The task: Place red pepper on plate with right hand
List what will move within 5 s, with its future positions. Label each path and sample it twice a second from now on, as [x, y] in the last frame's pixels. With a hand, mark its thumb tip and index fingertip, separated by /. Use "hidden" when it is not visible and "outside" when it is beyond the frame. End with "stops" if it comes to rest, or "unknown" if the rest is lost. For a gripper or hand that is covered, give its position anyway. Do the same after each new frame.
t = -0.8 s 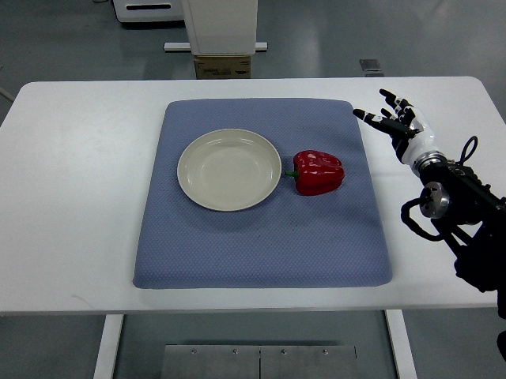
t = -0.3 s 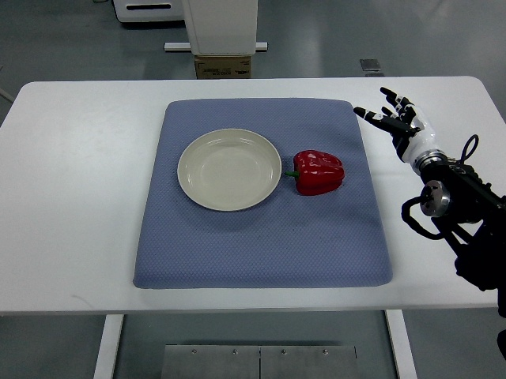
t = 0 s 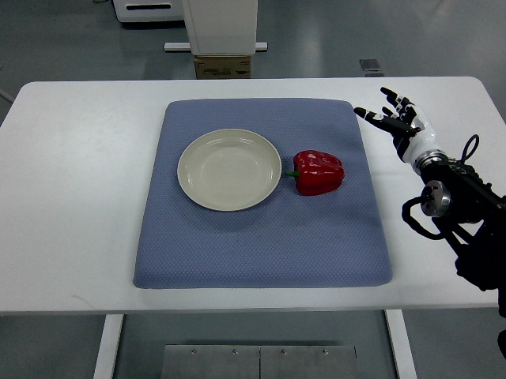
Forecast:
right robot hand: [354, 110]/[381, 89] [354, 113]/[380, 92] [368, 114]/[395, 94] [359, 114]/[381, 91] [354, 106]/[373, 72] [330, 127]/[335, 75] [313, 164]/[301, 108] [315, 183]/[298, 133] [311, 193]/[295, 145] [312, 192]/[297, 148] [313, 188]/[300, 145]

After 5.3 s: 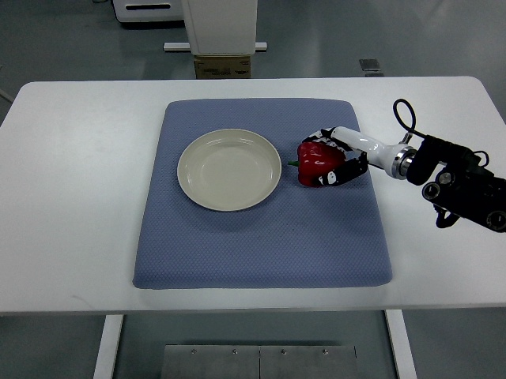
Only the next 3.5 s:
red bell pepper: [321, 163] [280, 129] [240, 140] [237, 154] [234, 162] [237, 167] stops
right robot hand: [314, 182]/[302, 141] [272, 149]/[262, 105] [231, 160]/[223, 117] [229, 173]/[220, 131] [225, 180]/[217, 139] [226, 184]/[217, 136] [244, 152]/[244, 108] [301, 114]/[320, 82]

